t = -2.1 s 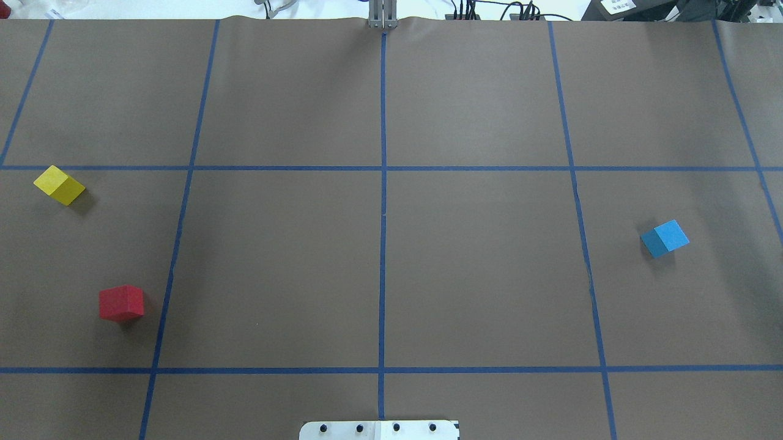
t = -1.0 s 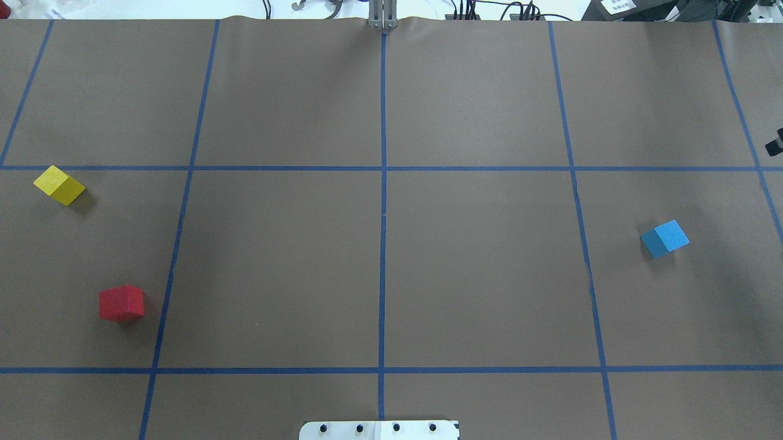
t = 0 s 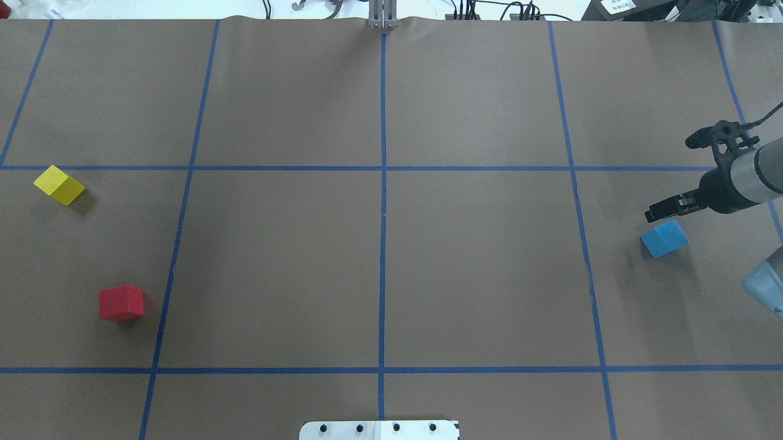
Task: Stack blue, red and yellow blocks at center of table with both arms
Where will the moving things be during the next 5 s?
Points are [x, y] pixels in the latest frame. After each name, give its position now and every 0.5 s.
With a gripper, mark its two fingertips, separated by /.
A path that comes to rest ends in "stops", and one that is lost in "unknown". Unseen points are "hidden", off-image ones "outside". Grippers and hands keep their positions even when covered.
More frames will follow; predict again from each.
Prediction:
blue block: [664, 238] [664, 238] [658, 237] [600, 199] [492, 181] [444, 194] [405, 211] [382, 221] stops
robot's left gripper: outside outside outside outside outside outside outside outside outside outside/[47, 149] [82, 220]/[135, 213]
robot's right gripper: [648, 216]/[687, 207] [647, 237]/[684, 226] [645, 243]/[668, 236] [585, 203]/[607, 197] [478, 180]/[502, 178] [385, 197]/[410, 198] [367, 218]/[392, 219] [361, 209]/[405, 210] [414, 137]/[461, 140] [553, 84]/[600, 78] [675, 87]/[718, 75]

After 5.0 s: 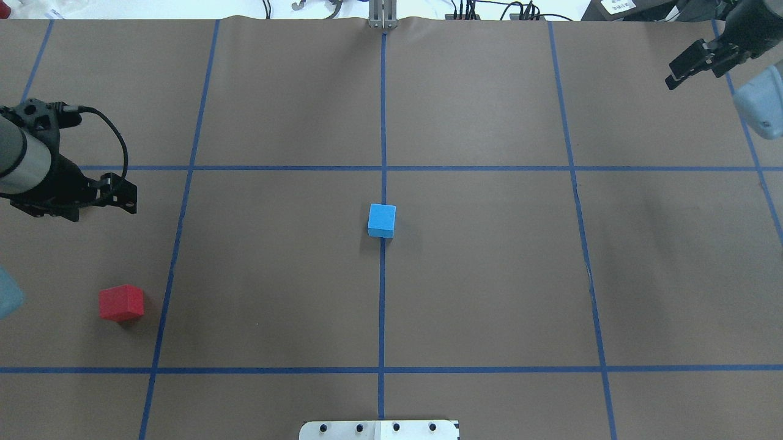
red block: [121, 303] [121, 303] [123, 303] [127, 301] [131, 300] [174, 284] [256, 248] [320, 221] [350, 215] [375, 211] [377, 213]
robot's left gripper: [77, 213]/[130, 207] [91, 263]/[142, 258] [97, 293]/[148, 288] [100, 298]/[147, 294] [118, 297]/[147, 295] [161, 283]/[189, 281] [246, 244]/[275, 242] [329, 206]/[358, 204] [357, 199]/[385, 200] [366, 206]/[393, 209] [367, 208]/[394, 211]
robot's right gripper: [667, 85]/[711, 73] [697, 94]/[740, 81] [700, 97]/[743, 84] [700, 97]/[743, 84] [700, 97]/[742, 84] [702, 101]/[745, 88] [728, 119]/[772, 108] [761, 127]/outside stops

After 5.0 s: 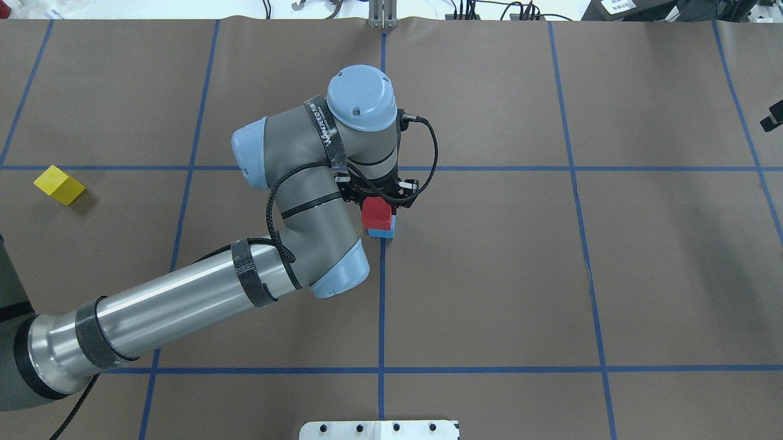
robot's left gripper: [367, 208]/[394, 211] [368, 207]/[395, 210] [369, 206]/[396, 209] [371, 206]/[397, 209] [371, 205]/[398, 209] [371, 203]/[400, 207] [361, 199]/[406, 205] [306, 182]/[355, 188] [146, 153]/[189, 170] [10, 142]/[42, 166] [18, 155]/[50, 174]

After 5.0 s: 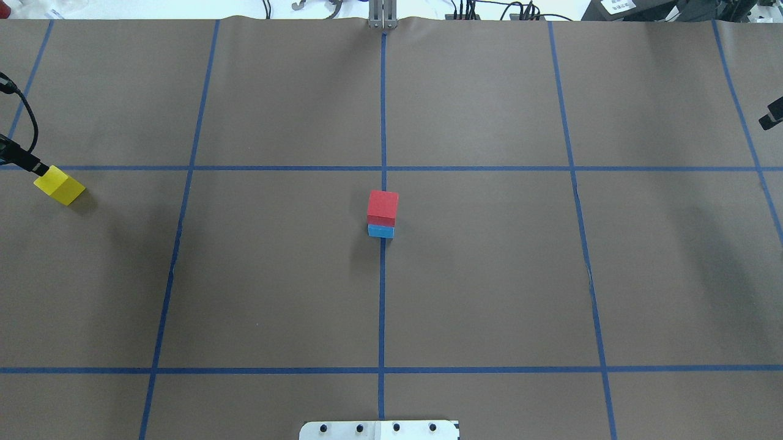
yellow block: [59, 185] [60, 186] [73, 188] [96, 164] [213, 167] [317, 178] [372, 189] [375, 193] [380, 196] stops
robot's left gripper: [14, 153]/[46, 173] [53, 177]/[84, 194] [71, 187]/[90, 198] [94, 164]/[115, 173] [194, 155]/[221, 157] [322, 179]/[351, 177] [361, 190]/[389, 191] [364, 194]/[392, 197] [370, 195]/[398, 198] [369, 194]/[401, 198] [364, 190]/[405, 195]

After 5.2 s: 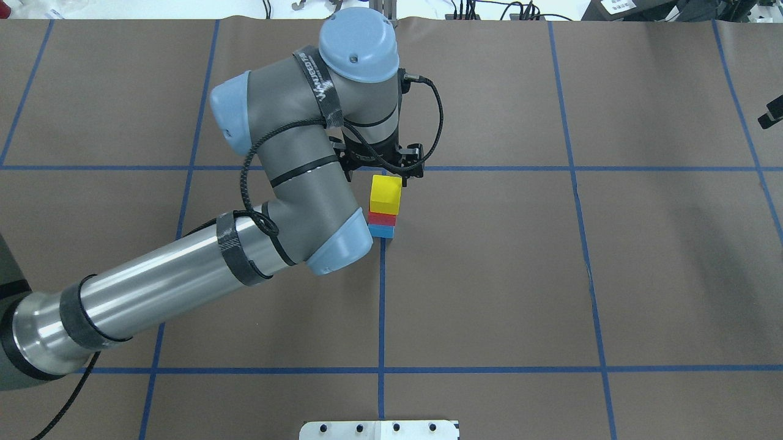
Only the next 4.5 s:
robot's left gripper: [353, 178]/[403, 184] [248, 153]/[300, 162] [63, 123]/[109, 144] outside outside outside outside outside stops
robot's right gripper: [764, 124]/outside [772, 125]/outside outside outside outside outside stops

